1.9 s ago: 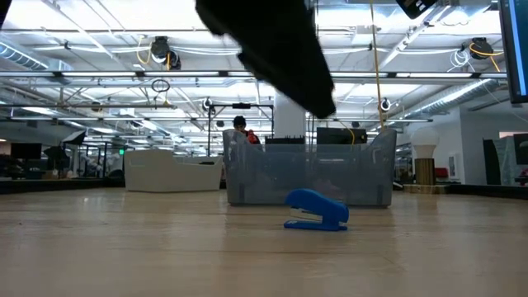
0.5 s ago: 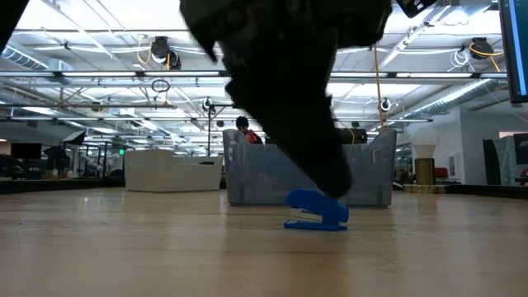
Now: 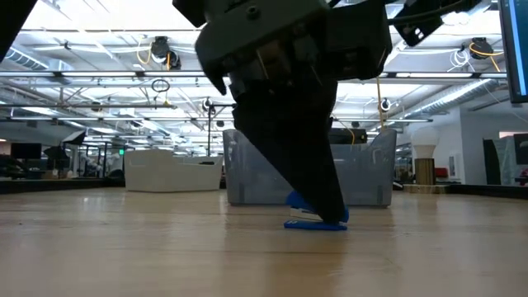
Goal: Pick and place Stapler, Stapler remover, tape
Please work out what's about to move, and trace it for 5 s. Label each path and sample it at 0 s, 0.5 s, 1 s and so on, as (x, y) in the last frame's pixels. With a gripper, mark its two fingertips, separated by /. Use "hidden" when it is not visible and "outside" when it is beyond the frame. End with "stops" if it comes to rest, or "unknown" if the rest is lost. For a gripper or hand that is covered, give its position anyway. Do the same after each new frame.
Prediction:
blue stapler: (316, 210) (297, 175) (280, 39) (222, 56) (198, 116) (203, 144) (206, 153) (208, 162) hidden hidden hidden
robot's left gripper: (328, 230)/(328, 233) (312, 193)/(313, 191) (305, 35)/(307, 25) (225, 67)/(227, 65) (202, 121)/(205, 120) (208, 148)/(211, 147) (210, 161)/(214, 159) (208, 161)/(216, 159) (218, 130)/(225, 125) (198, 83)/(204, 77) (182, 63)/(187, 57)
robot's right gripper: outside/(404, 19) (420, 24)/(401, 46) (416, 60)/(405, 75) (401, 77)/(395, 91) (401, 79)/(397, 95) (401, 79)/(397, 95) (401, 79)/(397, 95) (401, 78)/(397, 95) (398, 75)/(396, 95) (372, 46)/(374, 58) (339, 90)/(345, 93)

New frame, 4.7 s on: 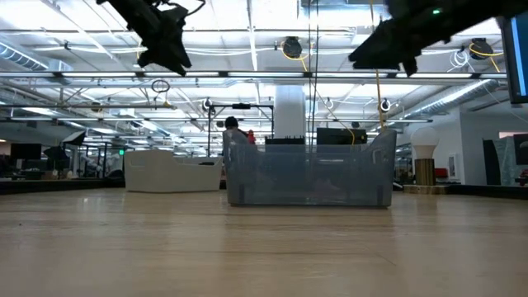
robot's left gripper: (187, 75)/(192, 69) (185, 60)/(189, 54) (182, 66)/(184, 56) (177, 81)/(180, 72) stops
robot's right gripper: (350, 60)/(354, 67) (336, 110)/(341, 114) (331, 111)/(336, 114) (330, 145)/(334, 147) (319, 140)/(328, 147) (319, 156)/(330, 160) (322, 172)/(334, 176) (322, 183)/(331, 186) (327, 185)/(329, 186) (325, 156)/(325, 156) (334, 94)/(334, 94)

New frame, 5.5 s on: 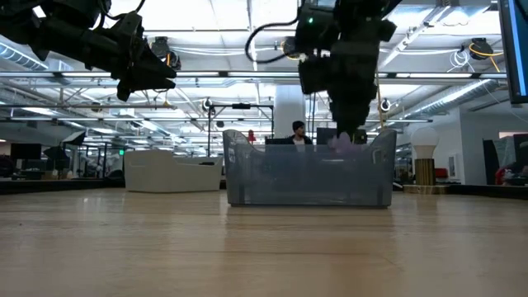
pink staple remover: (346, 146) (346, 179) (344, 186) stops
robot's right gripper: (342, 141)/(342, 141) (346, 172)/(346, 172) (342, 161)/(341, 163) (267, 92)/(267, 92) (265, 138)/(265, 140) (260, 159)/(262, 162) (264, 169)/(268, 174) (260, 177)/(264, 181) (261, 185)/(262, 185) stops

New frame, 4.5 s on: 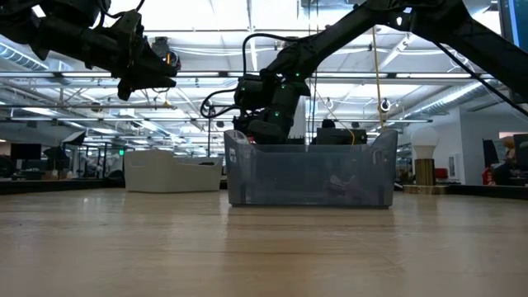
gray tape dispenser: hidden hidden hidden hidden hidden hidden hidden (277, 144) (283, 60) (283, 120) (287, 168)
robot's right gripper: (262, 185)/(262, 185) (261, 184)/(261, 184) (267, 164)/(267, 164) (278, 167)/(279, 168) (279, 178)/(281, 180) (274, 183)/(275, 184) (277, 179)/(277, 180) (280, 139)/(280, 139) (290, 58)/(290, 58) (281, 105)/(281, 105) (299, 164)/(299, 164)

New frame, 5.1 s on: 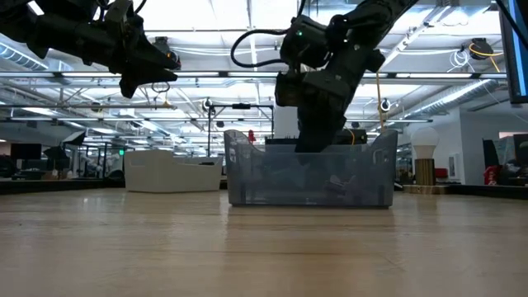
gray tape dispenser: (288, 175) (290, 185) stops
robot's left gripper: (178, 76)/(178, 66) (178, 76)/(178, 66) (178, 77)/(178, 65) (170, 30)/(163, 14) (149, 22)/(141, 5) (132, 50)/(123, 36) (127, 69)/(118, 57) (128, 75)/(120, 63) stops
robot's right gripper: (297, 165)/(297, 165) (291, 175)/(291, 175) (283, 149)/(283, 153) (325, 53)/(325, 58) (375, 59)/(376, 65) (389, 66)/(389, 73) (405, 70)/(404, 77) (402, 101)/(401, 107) (410, 99)/(407, 106) (408, 87)/(405, 94) (408, 86)/(405, 93)

